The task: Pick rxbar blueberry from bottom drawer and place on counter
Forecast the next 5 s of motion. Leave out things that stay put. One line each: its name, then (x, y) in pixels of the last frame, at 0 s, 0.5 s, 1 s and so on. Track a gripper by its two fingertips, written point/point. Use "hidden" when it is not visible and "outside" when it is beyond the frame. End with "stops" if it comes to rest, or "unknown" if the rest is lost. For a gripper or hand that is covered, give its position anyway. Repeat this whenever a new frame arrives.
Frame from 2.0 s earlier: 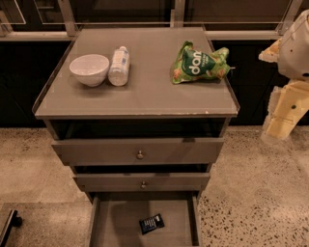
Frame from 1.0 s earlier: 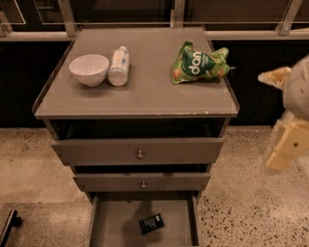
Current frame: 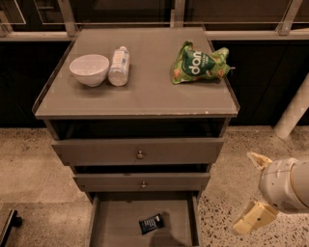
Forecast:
robot gripper: (248, 154)/(233, 232) (232, 177)/(220, 237) (217, 201)/(207, 243) (206, 218)/(198, 245) (203, 223)/(195, 245) (201, 216)/(190, 245) (198, 210)/(185, 245) (190, 205)/(176, 245) (180, 198)/(164, 244) (177, 197)/(162, 243) (171, 196)/(158, 242)

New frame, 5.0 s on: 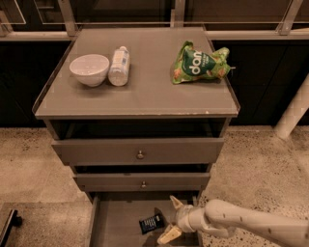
robot gripper: (171, 196)/(158, 242) (167, 197)/(155, 242) (162, 197)/(153, 243) (161, 198)/(153, 242) (164, 198)/(156, 240) (163, 200)/(155, 240) (156, 201)/(148, 241) (156, 200)/(148, 239) (158, 202)/(150, 240) (159, 202)/(150, 239) (159, 203)/(149, 236)

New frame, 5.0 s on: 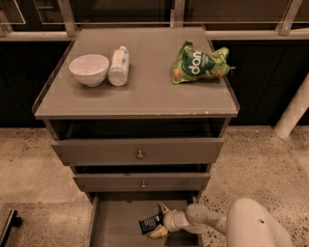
dark blue rxbar: (152, 224) (151, 223) (151, 222) (151, 222) (151, 218) (145, 223) (145, 224) (149, 217) (152, 205) (152, 202) (151, 200)
robot gripper: (159, 203)/(149, 236) (159, 203)/(149, 231) (158, 205)/(149, 230) (158, 205)/(149, 229) (158, 206)/(151, 225) (151, 217)/(151, 223) (151, 219)/(150, 223) (155, 212)/(154, 218) (158, 200)/(158, 206) (159, 197)/(158, 203) (158, 195)/(157, 200)

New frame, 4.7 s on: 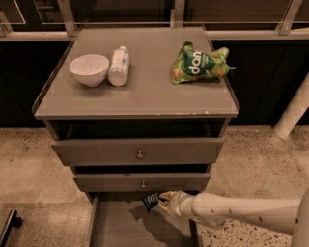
dark blue rxbar: (152, 201) (150, 199) (142, 197) (135, 191) (135, 185) (133, 181) (130, 171) (137, 163) (138, 157) (137, 130) (133, 96)
robot gripper: (159, 196)/(158, 202) (157, 194)/(157, 199) (149, 191)/(149, 196) (141, 184)/(142, 190) (141, 178)/(142, 185) (140, 174)/(141, 180) (138, 163)/(140, 169) (144, 155)/(146, 161) (144, 150)/(146, 156) (141, 120)/(145, 127) (136, 83)/(140, 91)

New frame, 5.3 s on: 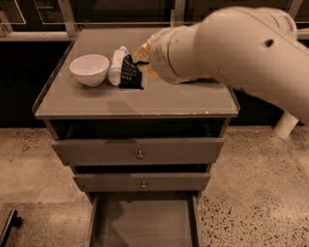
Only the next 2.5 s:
dark blue rxbar: (131, 73) (138, 60) (145, 65) (148, 72) (151, 80) (155, 88)
robot gripper: (133, 58)/(138, 66) (141, 45)/(145, 53) (150, 53)/(154, 60) (153, 60)/(156, 67) (154, 59)/(158, 75) (152, 53)/(159, 82)

